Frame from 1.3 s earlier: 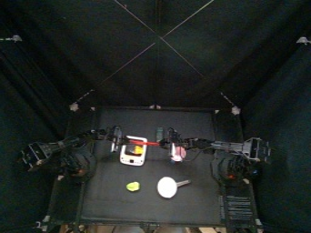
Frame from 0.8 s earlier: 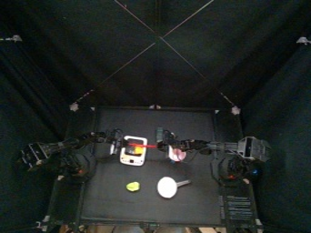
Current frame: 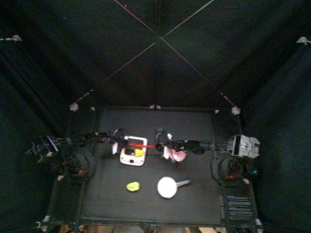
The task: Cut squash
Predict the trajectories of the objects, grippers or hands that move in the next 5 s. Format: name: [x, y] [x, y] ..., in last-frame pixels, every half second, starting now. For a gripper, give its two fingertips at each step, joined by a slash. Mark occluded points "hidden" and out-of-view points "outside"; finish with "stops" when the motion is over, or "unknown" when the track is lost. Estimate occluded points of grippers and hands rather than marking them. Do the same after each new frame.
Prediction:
red toy knife: [145, 146] [143, 152] [142, 157] [143, 156] [143, 156] [143, 154] [143, 152] [143, 151] stops
robot's left gripper: [133, 146]/[133, 147] [131, 146]/[131, 148] [128, 158]/[128, 160] [129, 158]/[128, 160] [131, 157]/[130, 158] [131, 156]/[130, 158] [131, 154]/[130, 156] [131, 152]/[130, 154] stops
robot's right gripper: [154, 147]/[154, 147] [153, 149]/[153, 148] [152, 157]/[152, 156] [152, 157]/[152, 156] [153, 156]/[153, 155] [153, 155]/[153, 154] [153, 152]/[153, 152] [153, 150]/[153, 149] stops

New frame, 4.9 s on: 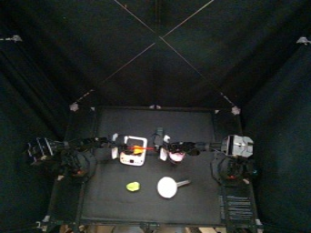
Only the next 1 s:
yellow toy squash half: [138, 152] [139, 162] [139, 170]

